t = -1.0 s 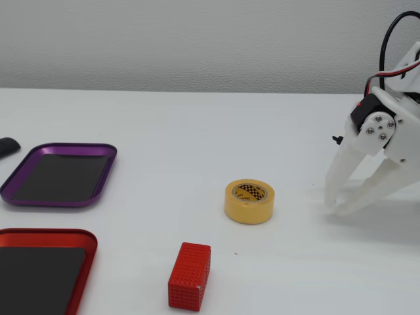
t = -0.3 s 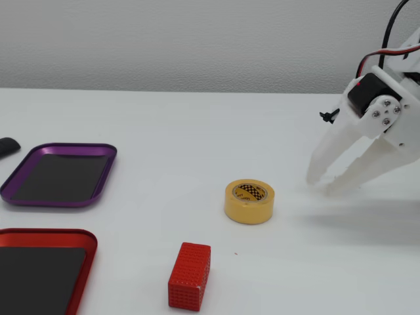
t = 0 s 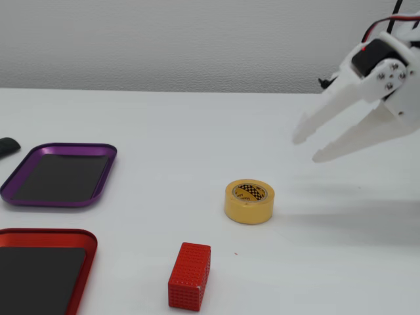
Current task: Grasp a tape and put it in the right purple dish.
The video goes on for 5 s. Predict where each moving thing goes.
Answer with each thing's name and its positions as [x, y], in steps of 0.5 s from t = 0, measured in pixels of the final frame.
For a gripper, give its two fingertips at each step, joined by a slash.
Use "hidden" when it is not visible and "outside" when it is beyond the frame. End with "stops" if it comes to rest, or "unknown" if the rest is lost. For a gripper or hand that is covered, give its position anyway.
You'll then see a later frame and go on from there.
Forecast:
yellow tape roll: [249, 201] [249, 201] [249, 201] [245, 191] [187, 130] [101, 94] [79, 134] [62, 173] [58, 175] stops
white robot gripper: [295, 142]/[314, 160] [270, 175]/[314, 182] [248, 201]/[291, 205] [256, 193]/[272, 196] [201, 134]/[214, 144] [114, 103]/[124, 116] [92, 139]/[103, 150] [81, 129]/[99, 140] [107, 58]/[136, 66] [196, 38]/[231, 43] [261, 116]/[291, 125]

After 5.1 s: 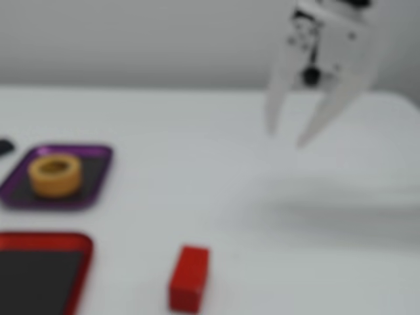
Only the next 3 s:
white robot gripper: [272, 135]/[300, 146] [304, 193]/[324, 207] [302, 188]/[314, 202] [316, 192]/[324, 201] stops

